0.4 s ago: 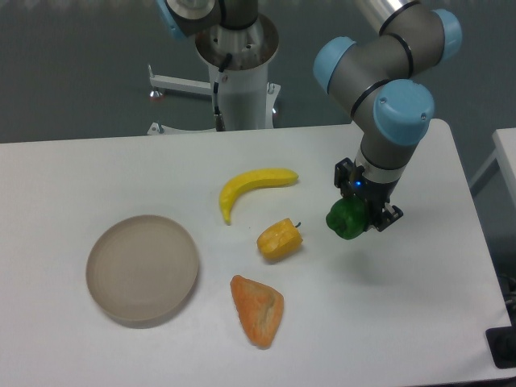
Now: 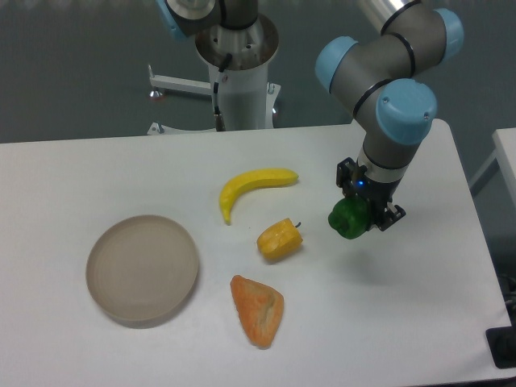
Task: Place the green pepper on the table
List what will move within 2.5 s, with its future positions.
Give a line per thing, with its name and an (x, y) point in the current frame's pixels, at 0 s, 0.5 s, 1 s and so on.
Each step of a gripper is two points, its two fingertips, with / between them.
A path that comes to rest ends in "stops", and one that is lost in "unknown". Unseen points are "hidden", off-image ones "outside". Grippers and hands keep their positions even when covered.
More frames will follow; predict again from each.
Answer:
green bell pepper: (351, 218) (355, 199) (354, 185) (345, 187) (349, 194) (350, 194)
gripper: (363, 222)/(354, 213) (372, 205)/(365, 196) (364, 189)/(360, 180) (357, 195)/(350, 182) (369, 202)/(351, 169) (384, 207)/(360, 173)

